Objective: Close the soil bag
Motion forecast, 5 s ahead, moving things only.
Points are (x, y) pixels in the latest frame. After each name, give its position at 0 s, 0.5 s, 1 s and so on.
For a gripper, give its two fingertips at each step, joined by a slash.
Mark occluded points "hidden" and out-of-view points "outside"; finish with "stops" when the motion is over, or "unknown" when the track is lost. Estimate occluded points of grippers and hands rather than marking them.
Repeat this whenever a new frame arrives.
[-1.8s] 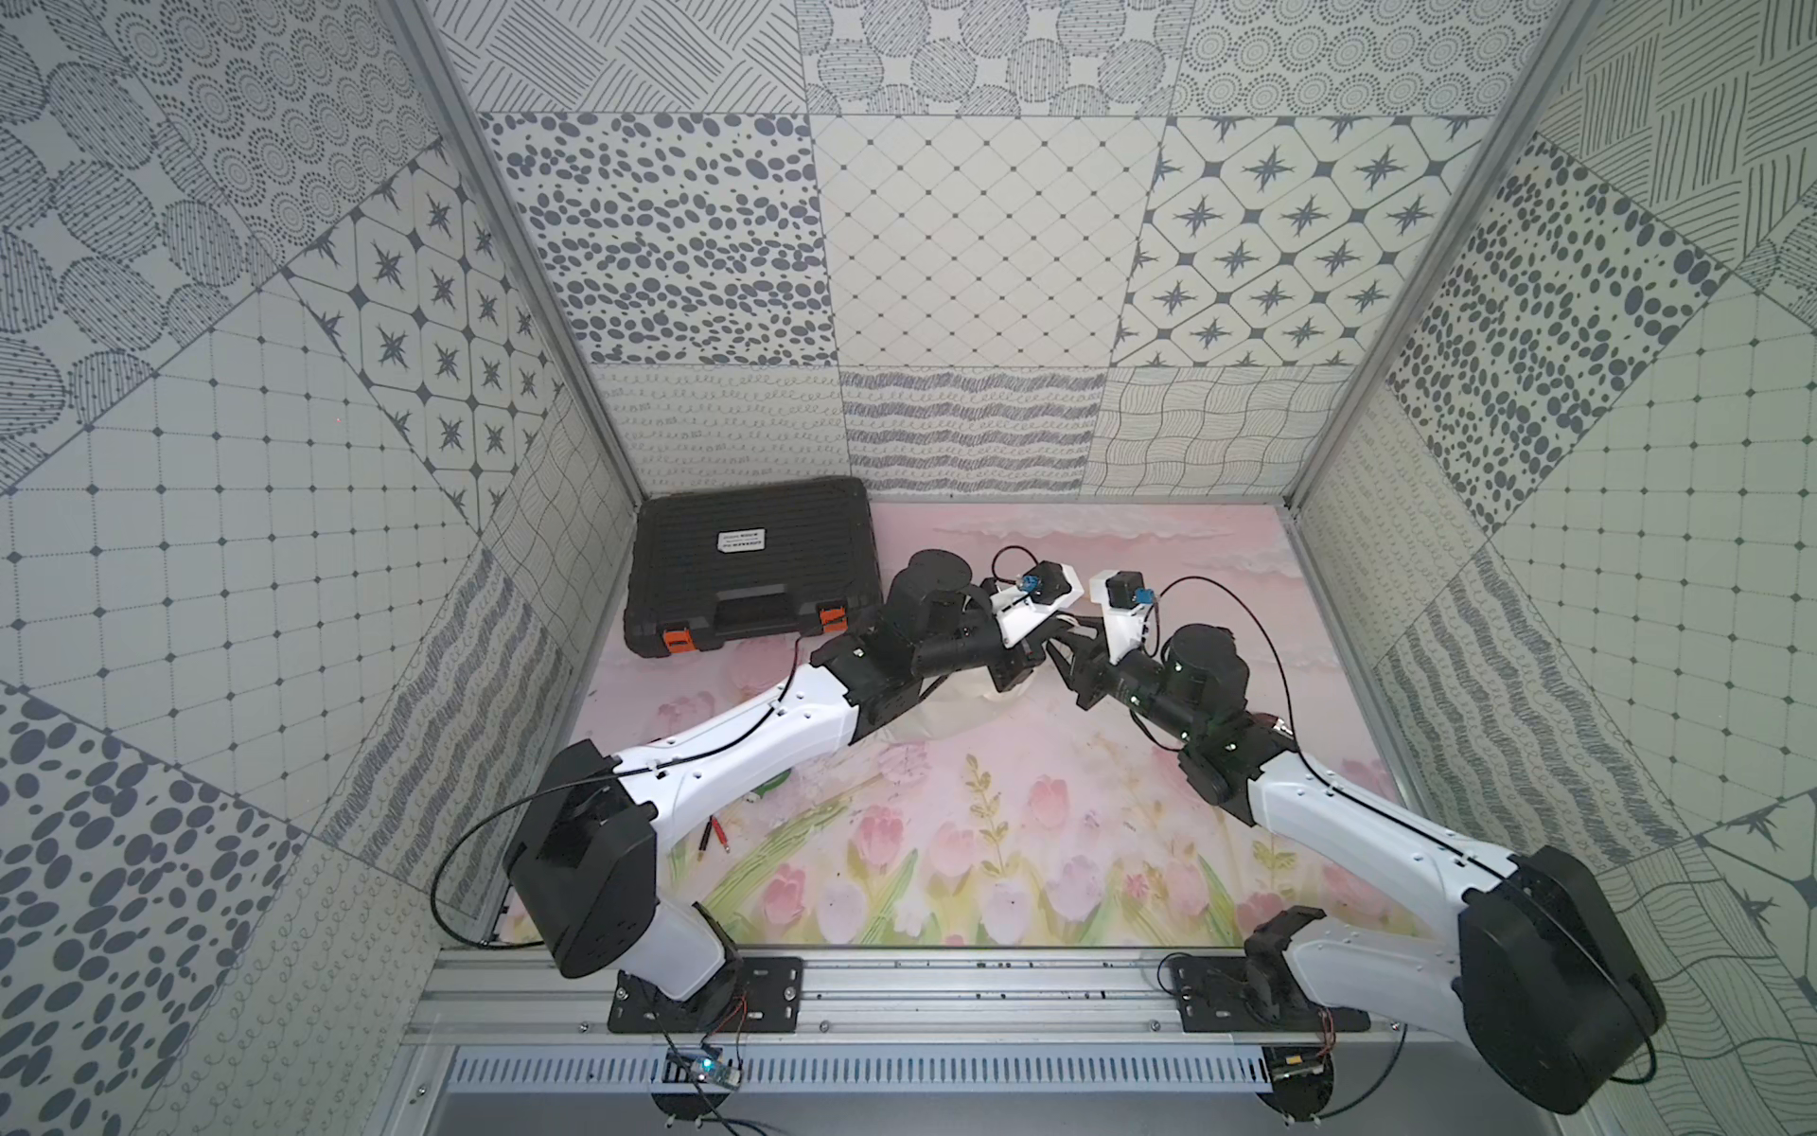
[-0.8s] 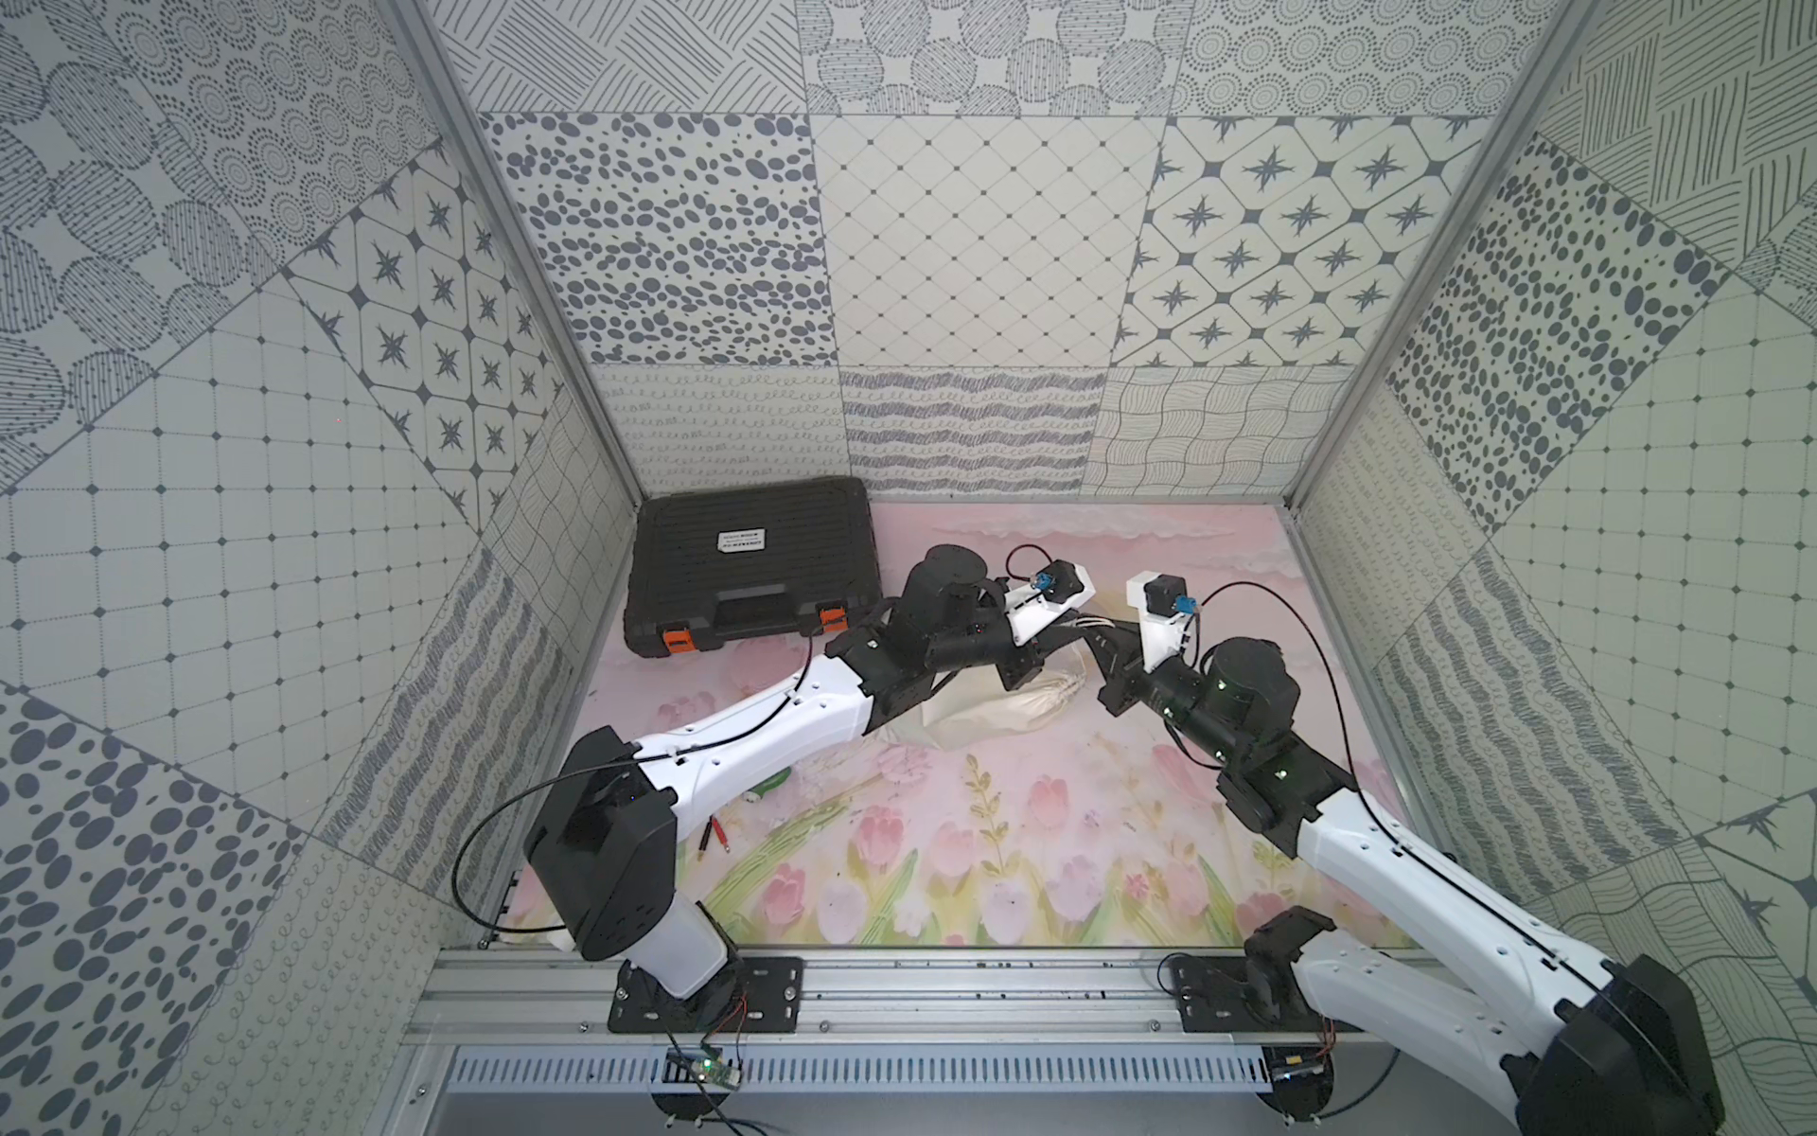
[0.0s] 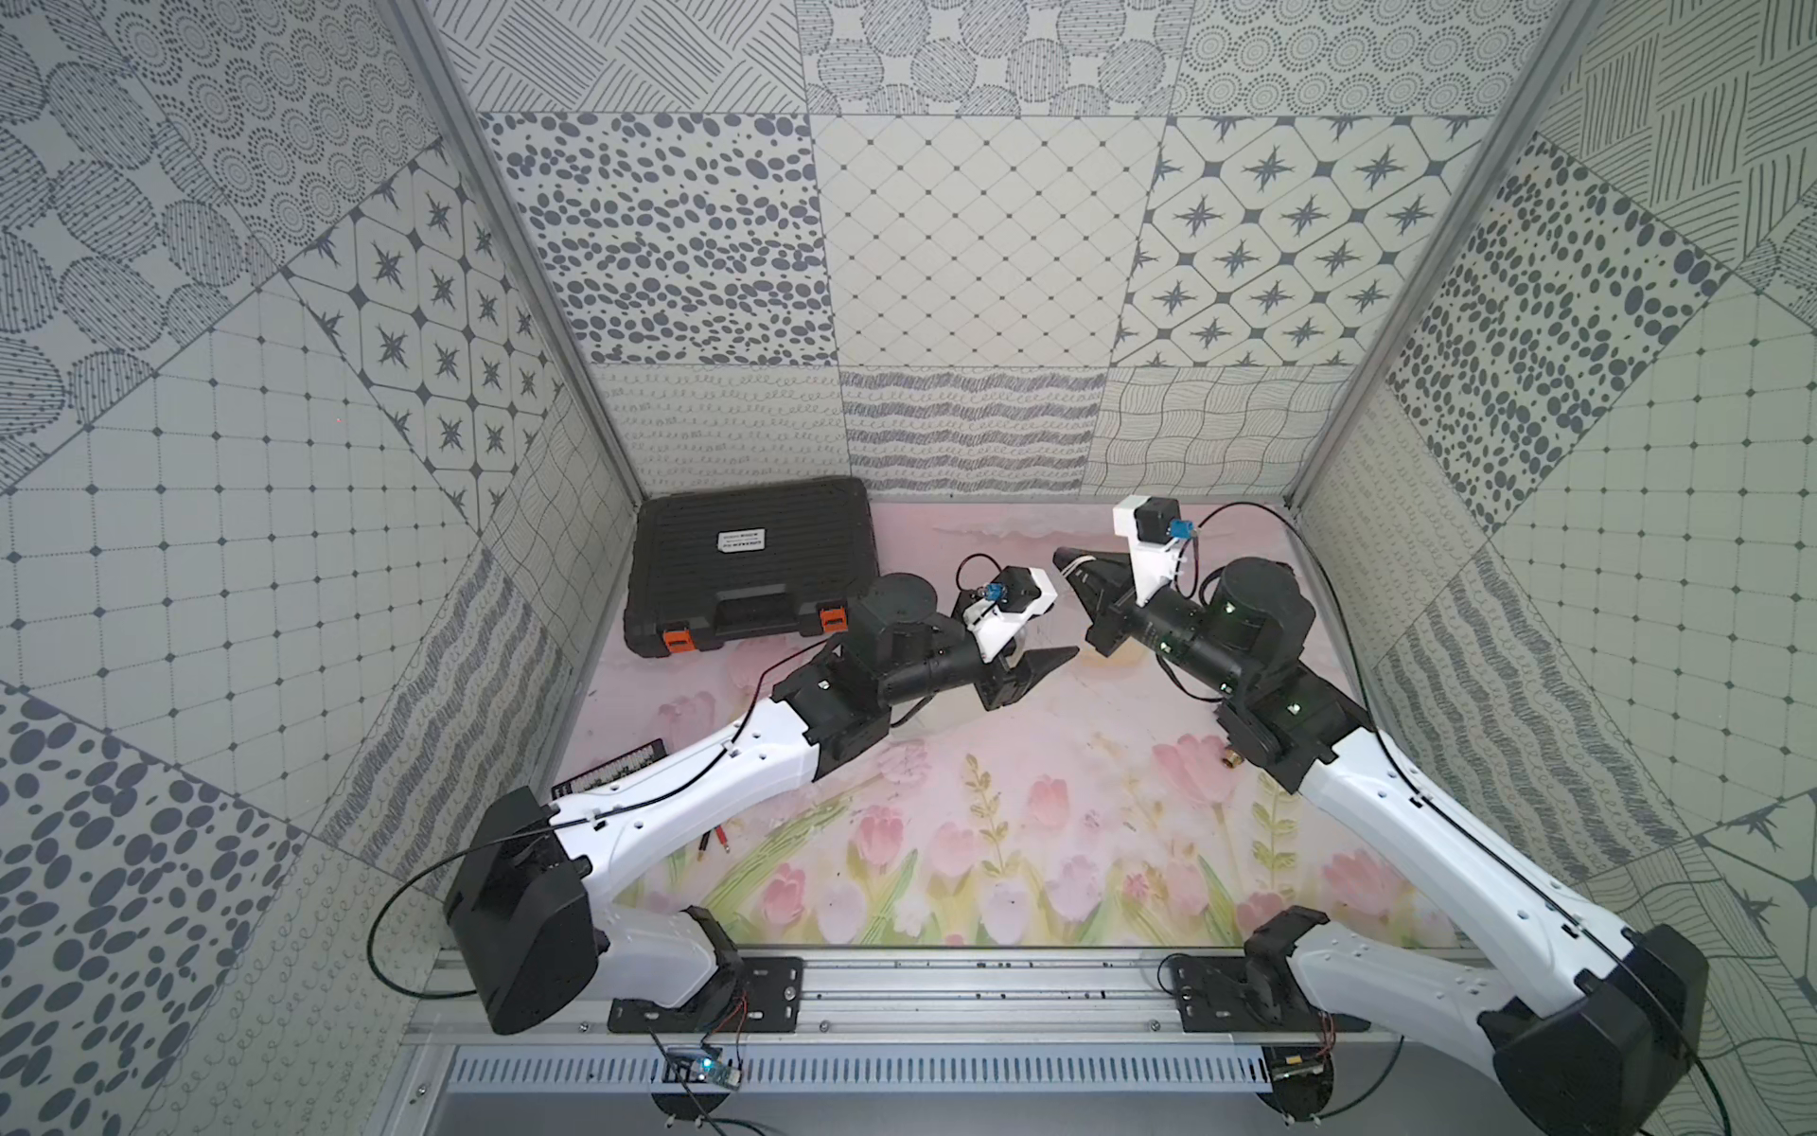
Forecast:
robot's left gripper: (1052, 602)/(1076, 644) (1021, 580)/(1049, 618) (1033, 586)/(1044, 599) (1040, 590)/(1049, 601) (1042, 588)/(1043, 588) (1040, 638)/(1042, 640) (1036, 643)/(1039, 646) (1039, 621)/(1045, 625) (1022, 634)/(1030, 638) (1004, 631)/(1012, 636) (977, 614)/(992, 625)
robot's right gripper: (1056, 558)/(1056, 558) (1013, 550)/(1013, 550) (1015, 551)/(1015, 551) (1016, 547)/(1016, 547) (1019, 546)/(1019, 546) (1049, 584)/(1049, 584) (1081, 584)/(1081, 584) (1117, 577)/(1117, 577) (1115, 600)/(1115, 600) (1105, 603)/(1105, 603) (1079, 568)/(1079, 568)

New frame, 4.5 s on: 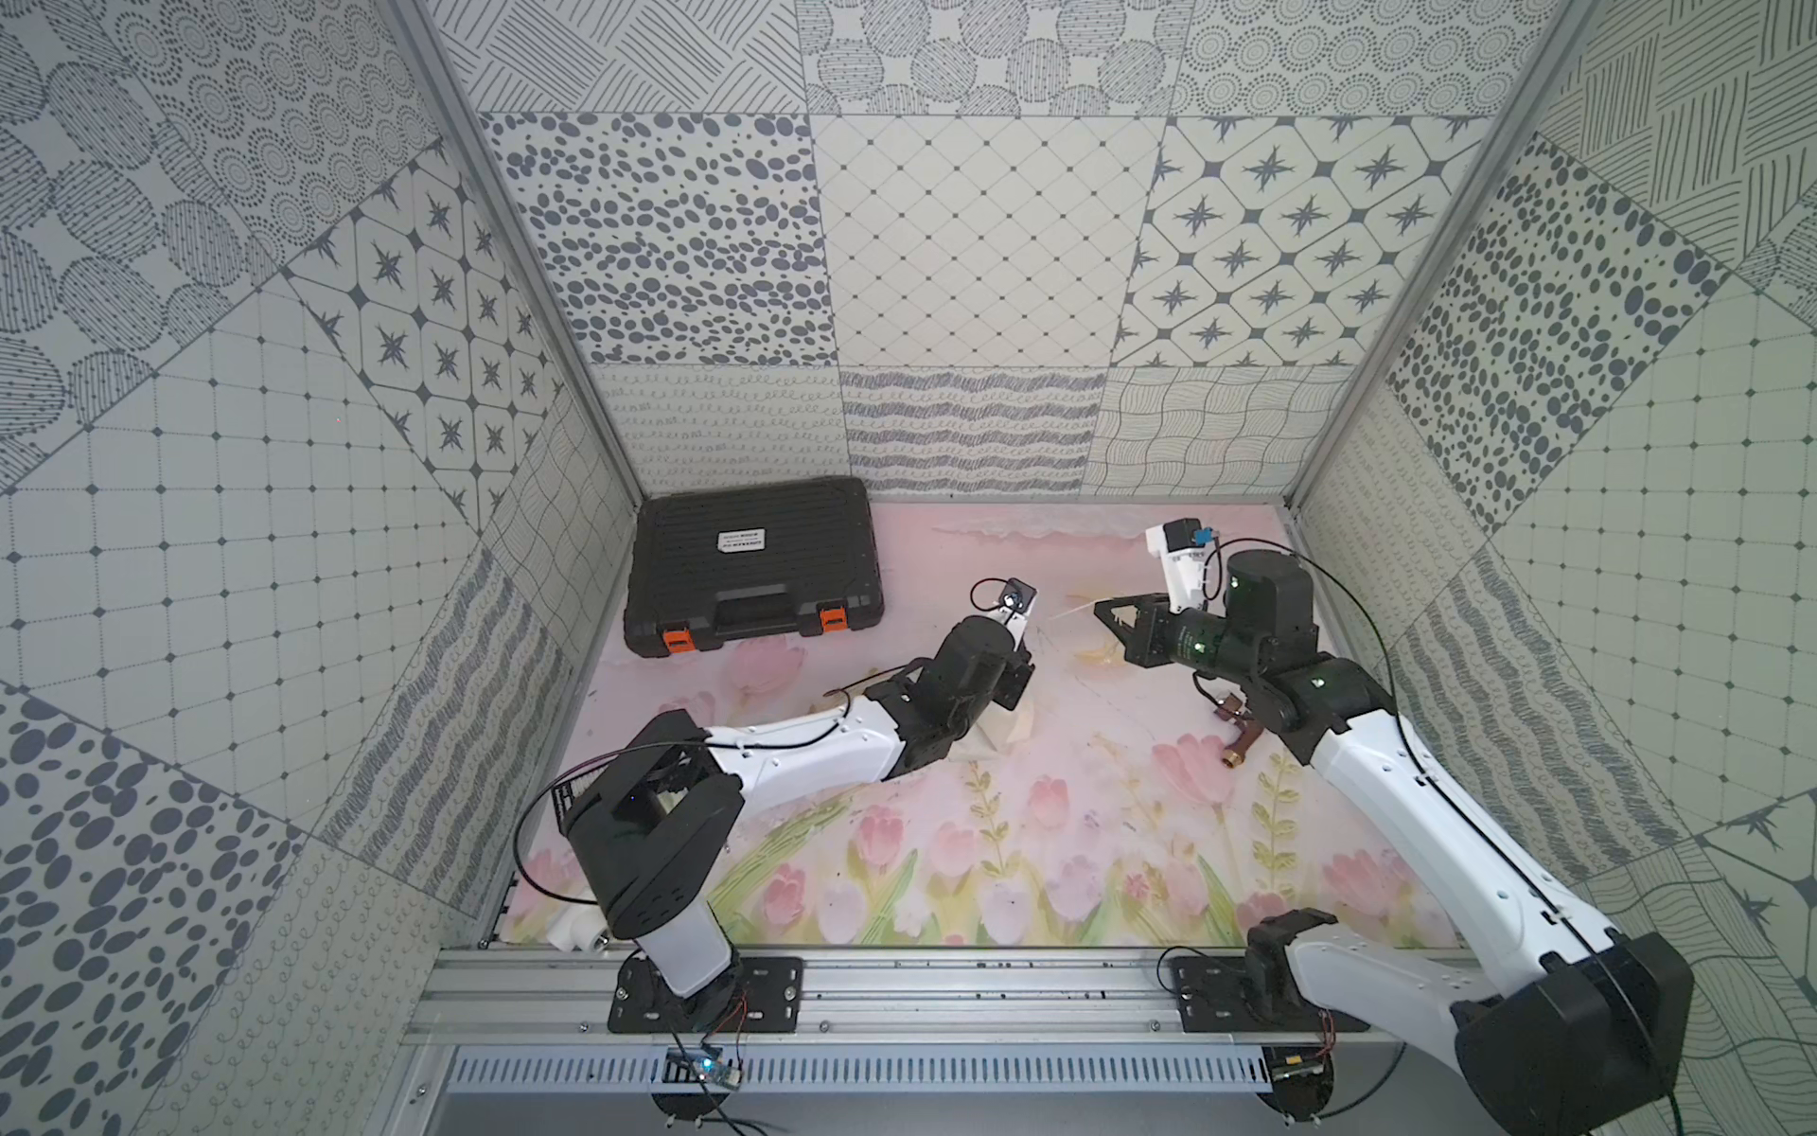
robot's left gripper: (1004, 631)/(1012, 636) (977, 614)/(992, 625) (972, 618)/(995, 636) (958, 616)/(997, 650) (979, 606)/(1021, 651) (1039, 561)/(1066, 593) (1058, 581)/(1059, 583) (1035, 626)/(1035, 627) (1032, 626)/(1038, 631) (1020, 622)/(1026, 627) (1001, 615)/(1008, 622)
robot's right gripper: (1105, 603)/(1105, 603) (1079, 568)/(1079, 568) (1072, 535)/(1072, 535) (1071, 529)/(1071, 529) (1071, 530)/(1071, 530) (1077, 531)/(1077, 531) (1077, 534)/(1077, 534) (1087, 585)/(1087, 585) (1108, 587)/(1108, 587) (1117, 592)/(1117, 592) (1097, 586)/(1097, 586)

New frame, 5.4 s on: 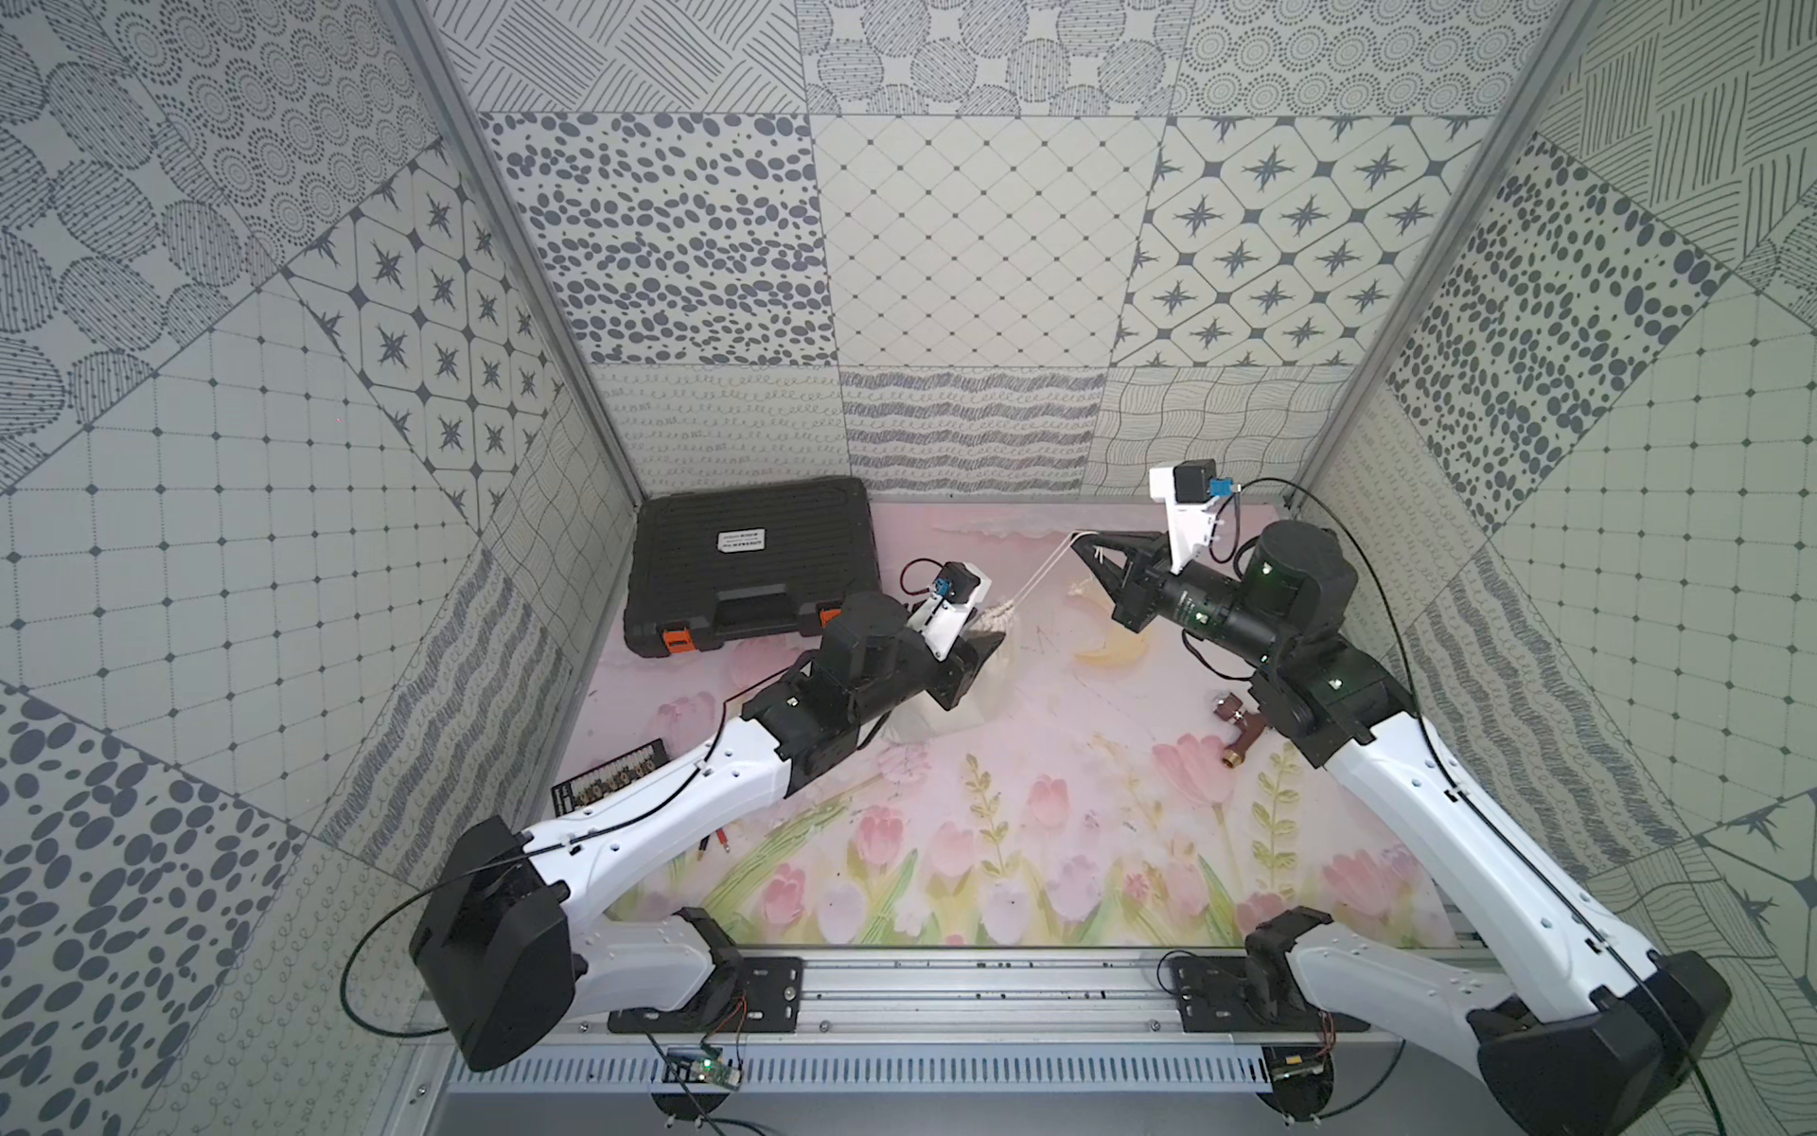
cream cloth drawstring soil bag: (951, 679) (963, 682) (975, 685) (986, 695) (992, 706) (997, 696) (978, 682) (916, 676) (895, 682) (902, 696) (908, 699)
robot's left gripper: (975, 607)/(1000, 630) (1013, 575)/(1044, 607) (1065, 570)/(1071, 577) (1064, 635)/(1064, 635) (1062, 654)/(1066, 657) (1062, 648)/(1071, 655) (964, 677)/(972, 682) (895, 644)/(896, 645) (906, 671)/(936, 700) (1003, 605)/(1039, 646) (1045, 590)/(1062, 609)
robot's right gripper: (1077, 538)/(1077, 538) (1077, 524)/(1077, 524) (1074, 526)/(1074, 526) (1086, 572)/(1086, 572) (1124, 601)/(1124, 601) (1169, 605)/(1169, 605) (1212, 577)/(1212, 577) (1139, 567)/(1139, 567) (1081, 560)/(1081, 560) stops

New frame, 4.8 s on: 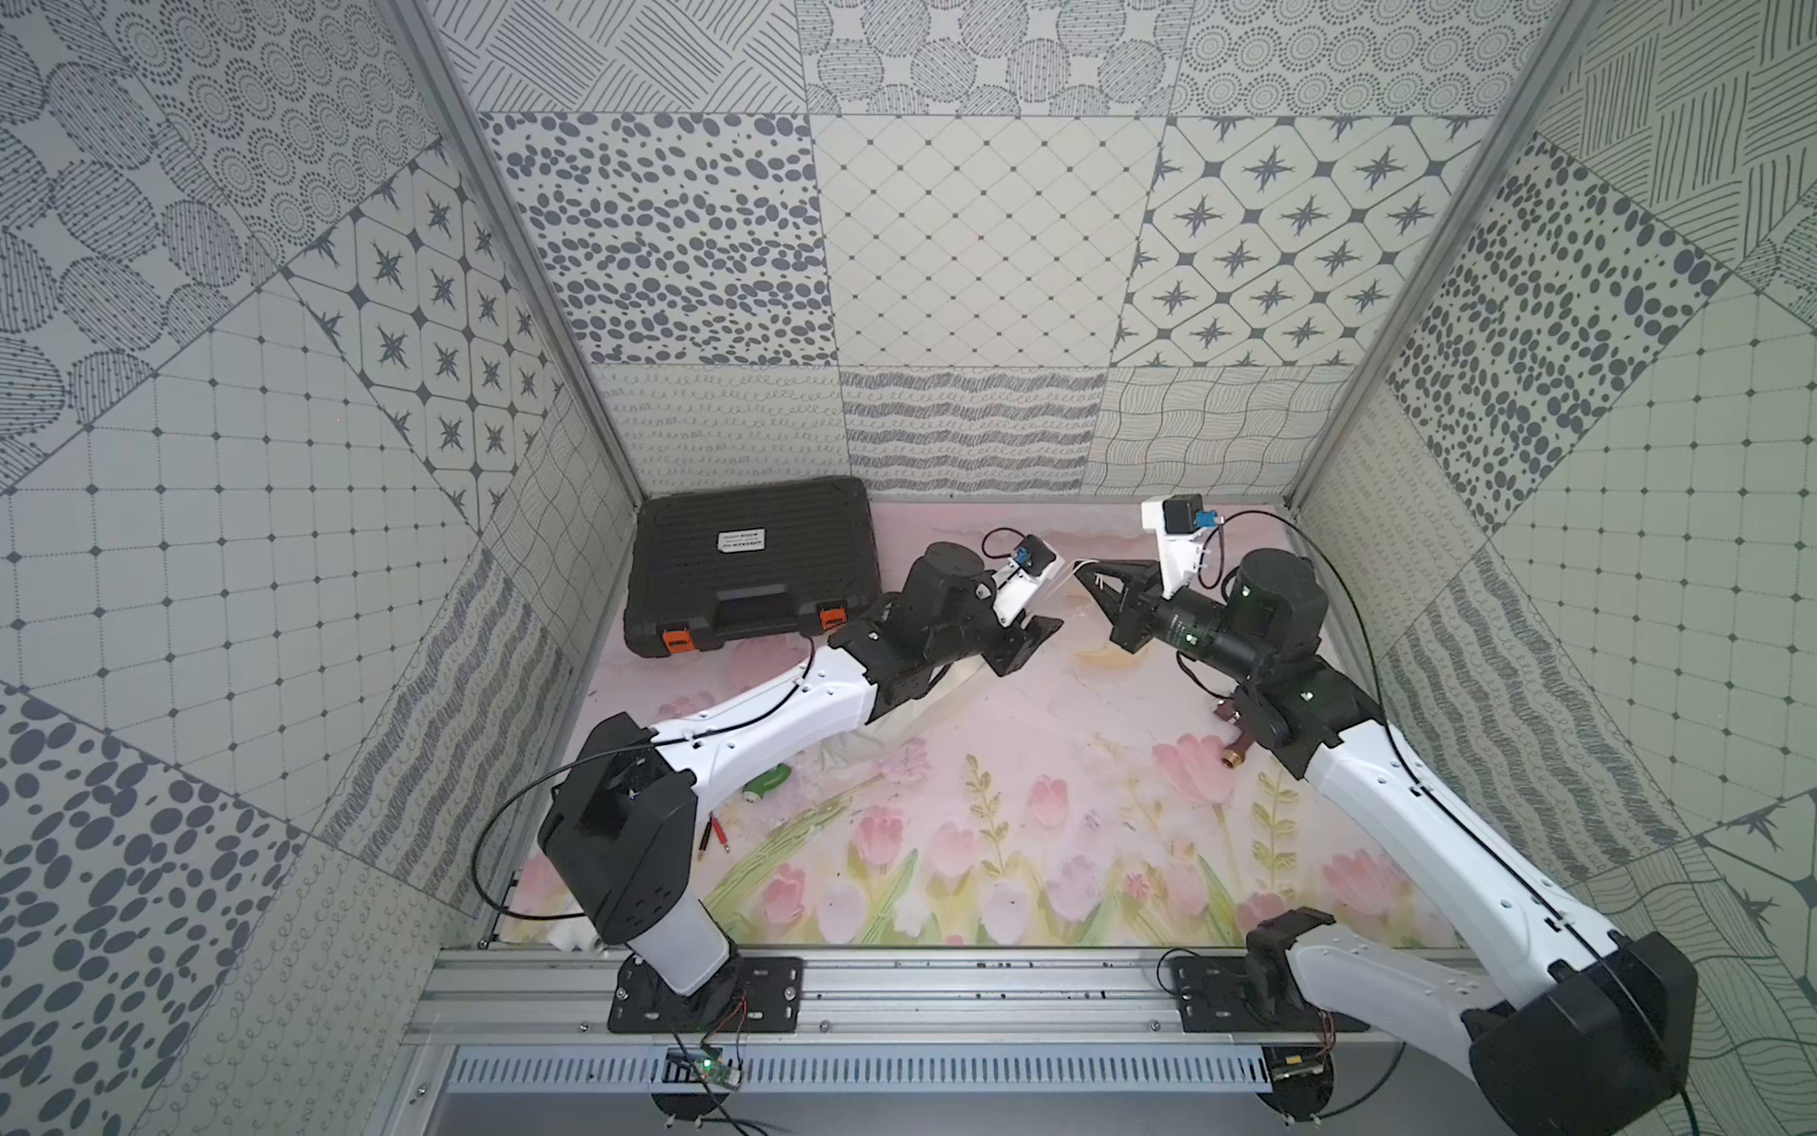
robot's left gripper: (1034, 588)/(1060, 619) (1062, 593)/(1062, 593) (1046, 645)/(1046, 645) (1051, 668)/(1053, 670) (1056, 666)/(1060, 670) (1050, 678)/(1057, 684) (1047, 685)/(1053, 691) (1011, 682)/(1019, 689) (927, 711)/(954, 742) (853, 656)/(916, 698) (740, 674)/(808, 678)
robot's right gripper: (1076, 568)/(1076, 568) (1077, 568)/(1077, 568) (1105, 603)/(1105, 603) (1128, 626)/(1128, 626) (1148, 632)/(1148, 632) (1164, 650)/(1164, 650) (1168, 664)/(1168, 664) (1127, 667)/(1127, 667) (1095, 680)/(1111, 680) (1158, 626)/(1221, 628) (1192, 645)/(1259, 656)

